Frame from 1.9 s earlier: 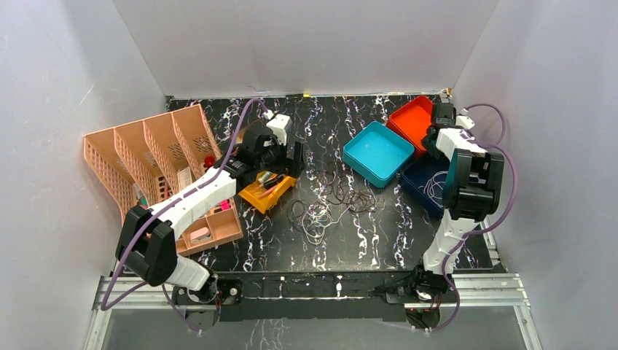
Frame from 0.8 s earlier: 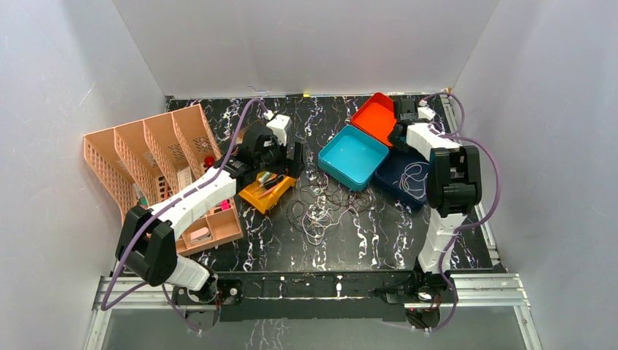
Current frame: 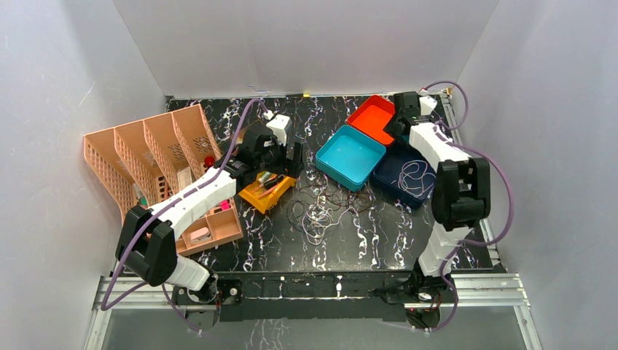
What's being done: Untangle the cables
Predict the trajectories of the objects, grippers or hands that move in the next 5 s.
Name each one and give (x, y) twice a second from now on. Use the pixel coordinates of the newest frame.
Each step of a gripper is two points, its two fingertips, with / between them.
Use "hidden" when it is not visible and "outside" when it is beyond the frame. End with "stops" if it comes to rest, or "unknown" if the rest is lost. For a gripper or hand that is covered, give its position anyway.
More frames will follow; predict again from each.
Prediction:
white cable: (322, 219) (322, 219) (322, 219) (322, 219) (322, 219) (322, 217) (322, 211) (322, 200) (318, 193) (317, 185) (317, 175)
robot's left gripper: (279, 158)/(304, 166) (283, 163)/(309, 172) (309, 190)/(328, 207) (326, 206)/(337, 220) (325, 211)/(332, 220) (327, 211)/(327, 212) (324, 182)/(325, 183) (321, 167)/(322, 168) (318, 157)/(320, 158) (316, 147)/(318, 147) (317, 132)/(319, 133)
robot's right gripper: (392, 132)/(403, 140) (381, 150)/(395, 157) (372, 175)/(385, 179) (375, 187)/(388, 192) (375, 189)/(388, 194) (373, 191)/(386, 195) (361, 185)/(377, 184) (345, 184)/(359, 170) (317, 179)/(333, 155) (302, 171)/(318, 145) (292, 160)/(303, 144)

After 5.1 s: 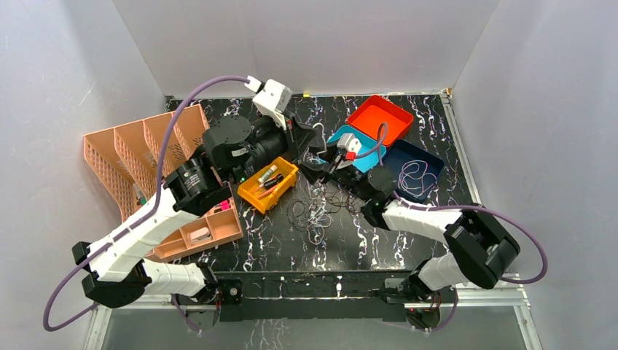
white cable: (317, 172) (316, 158) (315, 136) (309, 122) (315, 124) (308, 129) stops
robot's left gripper: (317, 129)/(319, 129) (316, 108)/(318, 109) (318, 84)/(320, 85) (320, 71)/(322, 72) (319, 70)/(320, 71) (315, 85)/(317, 86) (314, 86)/(316, 88) (314, 87)/(316, 88) (315, 87)/(316, 88) stops
robot's right gripper: (292, 159)/(302, 145) (296, 167)/(299, 163) (302, 189)/(305, 185) (311, 211)/(318, 204) (319, 203)/(331, 191) (335, 185)/(354, 166) (319, 160)/(342, 129) (305, 143)/(328, 112) (295, 140)/(315, 112) (288, 138)/(310, 113) (280, 140)/(303, 120)

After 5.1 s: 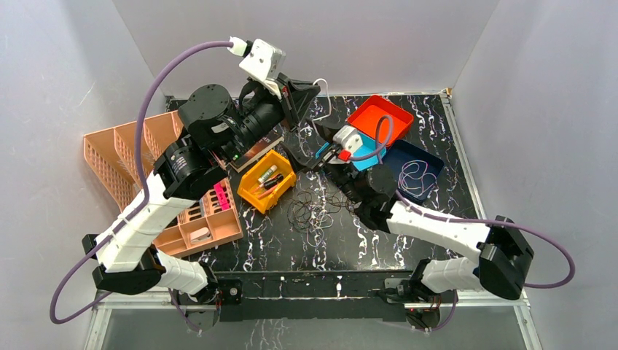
white cable: (310, 129) (312, 129) (312, 129) (330, 126) (349, 122) (393, 138) (403, 152) (407, 164) (406, 173) stops
robot's left gripper: (319, 85)/(320, 86) (320, 88)/(322, 89) (319, 88)/(321, 89) (291, 90)/(293, 91) (284, 122)/(286, 122) (290, 141)/(309, 146) (281, 131)/(298, 134) (284, 142)/(299, 144) stops
robot's right gripper: (281, 139)/(304, 118) (287, 136)/(301, 125) (295, 131)/(296, 130) (308, 137)/(308, 137) (318, 146)/(318, 146) (366, 131)/(366, 131) (397, 111)/(397, 111) (405, 115)/(405, 115) (406, 146)/(406, 146) (400, 160)/(400, 160) (395, 161)/(395, 161)

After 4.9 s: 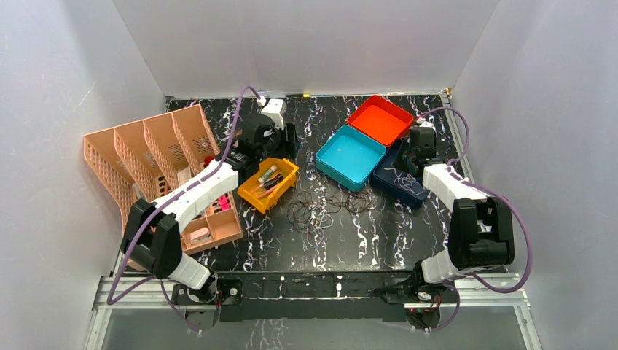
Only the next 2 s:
robot's right gripper: (395, 162)/(395, 162) (399, 166)/(399, 166) (401, 169)/(401, 169) (395, 155)/(410, 162) (397, 144)/(414, 151)

